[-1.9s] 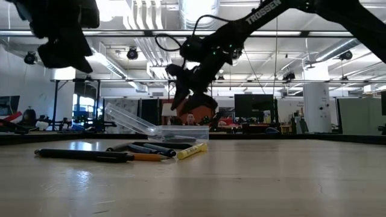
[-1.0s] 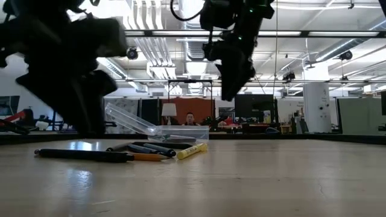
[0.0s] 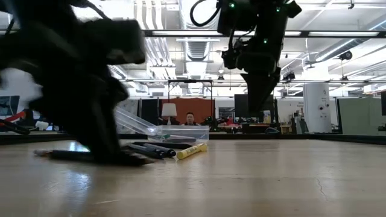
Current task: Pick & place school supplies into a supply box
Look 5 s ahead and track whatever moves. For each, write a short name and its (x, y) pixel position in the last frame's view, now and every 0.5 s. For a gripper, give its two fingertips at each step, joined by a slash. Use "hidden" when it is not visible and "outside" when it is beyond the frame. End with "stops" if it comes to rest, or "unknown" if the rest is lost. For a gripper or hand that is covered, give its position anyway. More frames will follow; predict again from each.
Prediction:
orange pencil: (95, 157) (92, 156) (90, 156) (83, 155) (54, 154) (138, 76) (179, 99) (180, 126) (179, 130) stops
black click pen: (96, 158) (83, 158) (72, 158) (72, 158) (71, 158) (65, 159) stops
robot's left gripper: (115, 154)/(108, 156) (99, 137)/(89, 141) (99, 149)/(92, 155) (86, 176)/(76, 182) (52, 177)/(52, 177) (160, 52)/(160, 52) (174, 82)/(174, 82) (175, 99)/(175, 99) (182, 97)/(182, 97) (180, 120)/(180, 120) (163, 127)/(163, 127)
robot's right gripper: (251, 113)/(255, 113) (251, 113)/(254, 112) (250, 113)/(254, 112) (250, 114)/(254, 113) (282, 109)/(283, 108) (294, 85)/(303, 89) (278, 86)/(289, 89) (271, 95)/(281, 96) (270, 100)/(280, 101) stops

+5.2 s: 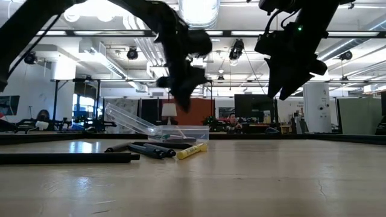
orange pencil: (179, 130) (171, 132) (162, 134) (160, 136) stops
yellow highlighter: (192, 151) (192, 151) (192, 151) (192, 151) (192, 151) (192, 151) (192, 151) (192, 151) (192, 150) (192, 149) (185, 113)
blue-gray marker: (159, 149) (159, 149) (159, 149) (159, 149) (159, 149) (159, 149) (159, 149) (159, 149) (153, 149) (148, 148) (145, 148)
clear plastic box with hinged lid: (160, 127) (153, 127) (144, 127) stops
robot's left gripper: (185, 109)/(185, 109) (181, 124)/(181, 124) (167, 123)/(167, 123) (162, 106)/(162, 106) (144, 124)/(144, 124) (169, 87)/(169, 87) (146, 52)/(146, 52) (109, 46)/(109, 46) (96, 44)/(96, 44) (96, 44)/(96, 44) (94, 46)/(94, 46)
robot's right gripper: (270, 98)/(280, 100) (271, 99)/(282, 101) (271, 99)/(282, 101) (271, 99)/(281, 101) (271, 99)/(281, 102) (271, 108)/(274, 112) (243, 109)/(230, 110) (220, 139)/(198, 133) (207, 151)/(186, 145) (215, 166)/(208, 165) (238, 140)/(237, 141)

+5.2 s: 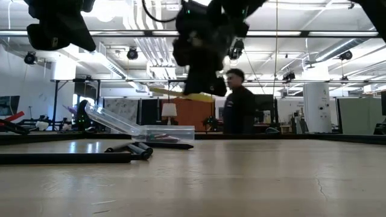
black click pen: (64, 159) (64, 159) (64, 159) (64, 159) (64, 158) (95, 116) (140, 76) (155, 117) (163, 136) (164, 139) (164, 139)
yellow highlighter: (182, 95) (173, 112) (165, 129) (162, 136) stops
robot's left gripper: (94, 46)/(94, 46) (93, 49)/(93, 49) (53, 82)/(53, 82) (65, 120)/(47, 118) (54, 170)/(40, 175) (46, 83)/(44, 83) (133, 74)/(132, 74) (147, 112)/(146, 113) (155, 108)/(150, 113) (137, 49)/(136, 48) (117, 22)/(116, 14)
robot's right gripper: (187, 96)/(187, 97) (164, 106)/(170, 111) (186, 77)/(194, 81) (209, 81)/(215, 83) (223, 95)/(227, 95) (254, 68)/(260, 71) (255, 67)/(262, 75) (234, 75)/(242, 79) (202, 82)/(210, 90) (171, 129)/(180, 130) (171, 161)/(176, 159)

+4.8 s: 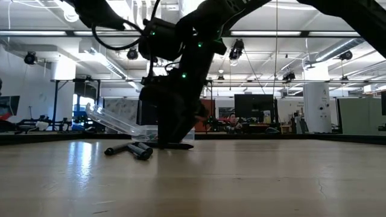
black tapered pen: (163, 145) (180, 145) (174, 89) (162, 121) (163, 137) stops
gray marker: (119, 149) (119, 149) (119, 149) (119, 149) (119, 149) (118, 149) (114, 149) (123, 142) (140, 132) (157, 121) (161, 124)
blue-gray marker: (144, 148) (144, 148) (144, 148) (144, 148) (144, 148) (144, 148) (144, 148) (149, 148) (156, 148) (164, 148) (165, 148)
dark gray marker: (139, 151) (139, 151) (139, 151) (139, 151) (139, 151) (139, 151) (139, 151) (144, 152) (154, 153) (163, 154) (165, 154)
robot's left gripper: (125, 27)/(124, 22) (104, 26)/(103, 14) (76, 54)/(72, 42) (98, 117)/(108, 111) (115, 129)/(130, 124) (110, 144)/(125, 142) (105, 150)/(120, 150) (103, 156)/(105, 156) (152, 74)/(153, 73) (159, 98)/(161, 97) (158, 103)/(162, 100)
robot's right gripper: (162, 151)/(172, 150) (186, 148)/(186, 148) (178, 79)/(178, 79) (170, 105)/(177, 109) (204, 77)/(213, 78) (217, 74)/(226, 76) (222, 81)/(231, 82) (225, 82)/(233, 83) (232, 59)/(242, 62) (235, 54)/(246, 58) (231, 68)/(242, 72)

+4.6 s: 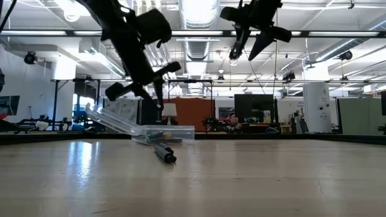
gray marker: (160, 119) (161, 125) (161, 130) (162, 135) stops
blue-gray marker: (165, 148) (165, 148) (165, 148) (165, 148) (165, 148) (177, 148) (179, 121) (172, 100) (174, 135) stops
robot's left gripper: (159, 105)/(161, 103) (156, 104)/(163, 101) (151, 68)/(160, 60) (118, 41)/(124, 26) (99, 22)/(101, 5) (91, 19)/(90, 3) (89, 29)/(89, 15) (107, 16)/outside (112, 29)/(112, 10) (138, 50)/(128, 42) (167, 95)/(149, 96)
robot's right gripper: (237, 57)/(248, 61) (225, 67)/(236, 72) (216, 82)/(227, 88) (178, 114)/(193, 119) (148, 141)/(166, 145) (169, 159)/(176, 159) (174, 92)/(174, 92) (162, 100)/(166, 102) (165, 76)/(175, 82) (205, 40)/(215, 47) (229, 37)/(241, 44)

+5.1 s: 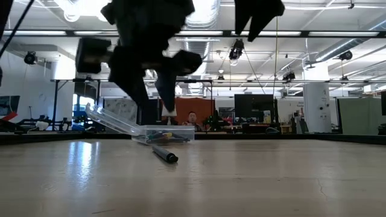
orange pencil: (160, 137) (160, 137) (160, 137) (160, 137) (160, 137) (160, 137) (160, 137) (160, 137) (161, 137) (160, 137) (150, 137)
black click pen: (164, 139) (164, 139) (164, 139) (164, 139) (164, 139) (164, 139) (164, 139) (164, 139) (165, 139) (163, 139) (152, 139)
yellow highlighter: (165, 136) (165, 136) (165, 136) (165, 136) (165, 136) (165, 136) (165, 136) (165, 136) (166, 136) (165, 136) (156, 136)
black tapered pen: (163, 137) (163, 137) (163, 137) (163, 137) (163, 137) (163, 137) (163, 137) (163, 137) (164, 137) (162, 137) (151, 137)
gray marker: (162, 135) (162, 135) (162, 135) (162, 135) (162, 135) (162, 135) (162, 135) (162, 135) (162, 135) (161, 135) (150, 136)
blue-gray marker: (174, 136) (174, 136) (174, 136) (174, 136) (174, 136) (174, 136) (174, 136) (174, 136) (175, 136) (173, 136) (161, 137)
dark gray marker: (165, 154) (163, 154) (174, 109) (172, 102) (165, 126) (166, 130) (168, 133) (168, 133) (169, 133) (167, 133) (156, 134)
clear plastic box with hinged lid: (144, 127) (144, 127) (144, 127) (144, 127) (144, 127) (144, 127) (144, 127) (144, 127) (145, 126) (149, 122) (150, 118)
robot's left gripper: (170, 107)/(151, 109) (160, 158)/(145, 161) (156, 132)/(155, 132) (170, 94)/(170, 94) (161, 113)/(158, 114) (157, 86)/(156, 87) (117, 72)/(121, 70) (75, 94)/(75, 94) (71, 127)/(71, 127) (110, 96)/(110, 96) (142, 96)/(142, 96)
robot's right gripper: (236, 36)/(248, 43) (253, 22)/(267, 28) (255, 30)/(268, 34) (253, 20)/(265, 24) (252, 23)/(263, 26) (235, 45)/(248, 50) (197, 93)/(209, 99) (191, 118)/(191, 118) (192, 132)/(192, 132) (191, 134)/(191, 134) (182, 131)/(182, 132)

